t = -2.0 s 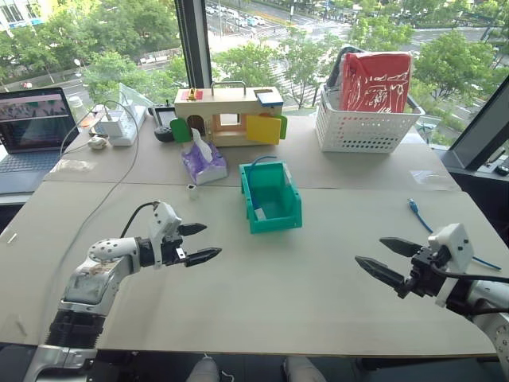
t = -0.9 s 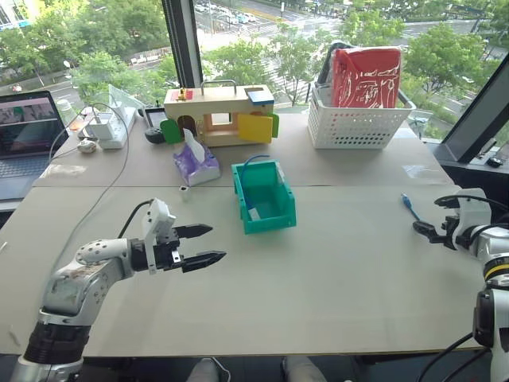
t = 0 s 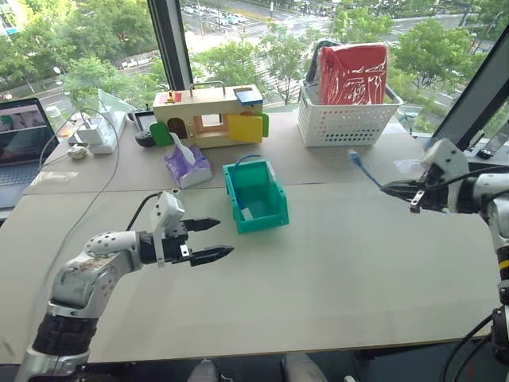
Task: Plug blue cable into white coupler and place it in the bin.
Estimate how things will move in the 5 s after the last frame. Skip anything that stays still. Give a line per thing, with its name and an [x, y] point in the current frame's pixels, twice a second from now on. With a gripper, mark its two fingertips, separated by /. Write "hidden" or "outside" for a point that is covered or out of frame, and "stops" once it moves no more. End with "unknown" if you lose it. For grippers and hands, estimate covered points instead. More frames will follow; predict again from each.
blue network cable: [400, 197] [313, 251] [306, 265] [301, 275] [319, 253] [348, 224] [376, 196] [397, 178] [395, 187] [393, 196] [397, 187]
white coupler: [177, 195] [181, 193] [185, 191] [190, 189] [189, 190] [192, 189] [196, 188] [192, 189] stops
left gripper: [221, 221]/[235, 247] [211, 226]/[223, 252] [220, 242]/[228, 272] [235, 261]/[238, 296] [264, 250]/[265, 278] [293, 229]/[295, 247] [321, 208]/[325, 216] [335, 199]/[339, 207] [335, 205]/[338, 213] [335, 210]/[338, 218] [261, 183]/[274, 194]
right gripper: [382, 186]/[380, 189] [312, 250]/[311, 254] [306, 234]/[304, 252] [312, 205]/[306, 240] [330, 222]/[321, 254] [345, 236]/[334, 268] [360, 250]/[347, 281] [354, 228]/[341, 246] [345, 216]/[340, 228] [337, 204]/[338, 211] [340, 196]/[341, 204]

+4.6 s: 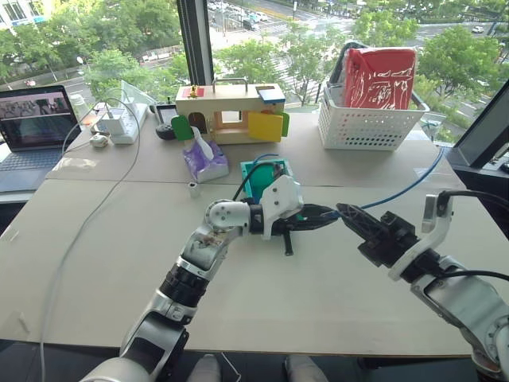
blue network cable: [393, 196] [398, 185] [402, 177] [401, 179] [402, 180] [402, 177] [399, 181] [395, 186] [395, 199] [378, 221] [365, 235]
white coupler: [192, 189] [192, 189] [191, 189] [191, 189] [190, 189] [188, 189] [206, 206] [237, 234] [274, 251] [300, 261] [294, 267]
left gripper: [335, 210]/[338, 218] [242, 176]/[258, 188] [171, 156]/[195, 170] [179, 188]/[202, 197] [181, 189]/[204, 196] [187, 188]/[202, 192] [206, 206]/[215, 211] [240, 234]/[247, 245] [279, 251]/[283, 263] [304, 262]/[307, 274] [295, 267]/[298, 280]
right gripper: [337, 204]/[338, 211] [340, 194]/[342, 202] [343, 187]/[345, 195] [342, 189]/[344, 197] [342, 192]/[344, 199] [342, 189]/[344, 197] [340, 198]/[343, 205] [338, 211]/[341, 218] [336, 227]/[339, 234] [322, 241]/[324, 249] [312, 251]/[314, 259]

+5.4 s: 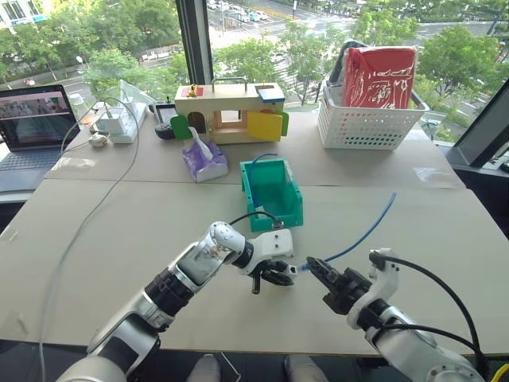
blue network cable: [355, 244] [352, 244] [348, 244] [345, 240] [343, 235] [339, 231] [337, 231] [335, 228] [337, 233] [339, 236] [331, 244]
left gripper: [292, 270]/[294, 283] [291, 270]/[293, 284] [291, 270]/[293, 284] [290, 269]/[292, 283] [289, 268]/[291, 283] [288, 267]/[290, 282] [287, 267]/[289, 283] [288, 267]/[289, 283] [288, 268]/[289, 283] [290, 270]/[293, 284] [283, 276]/[286, 290]
right gripper: [307, 257]/[309, 265] [303, 257]/[305, 265] [301, 258]/[303, 266] [300, 258]/[303, 266] [299, 257]/[301, 265] [297, 255]/[301, 263] [296, 255]/[299, 263] [296, 254]/[299, 262] [296, 255]/[299, 263] [300, 259]/[300, 267] [293, 265]/[293, 273]

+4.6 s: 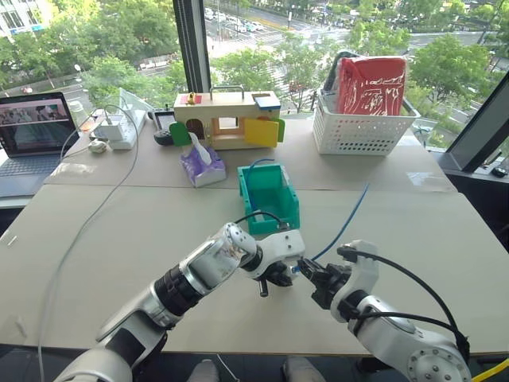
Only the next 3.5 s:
blue network cable: [338, 236] [329, 246] [323, 254] [324, 251] [317, 204] [310, 157] [296, 139] [275, 158]
white coupler: [292, 271] [283, 279] [276, 285] [280, 283] [277, 246] [274, 208] [264, 189] [251, 191]
left gripper: [290, 270]/[293, 284] [281, 277]/[284, 292] [275, 283]/[277, 298] [278, 281]/[282, 297] [257, 270]/[264, 289] [235, 259]/[247, 281] [218, 249]/[234, 271] [208, 232]/[227, 252]
right gripper: [300, 259]/[300, 267] [291, 266]/[291, 274] [285, 272]/[284, 280] [286, 268]/[286, 277] [284, 228]/[283, 235] [281, 187]/[280, 193] [272, 164]/[271, 169] [270, 139]/[273, 146]

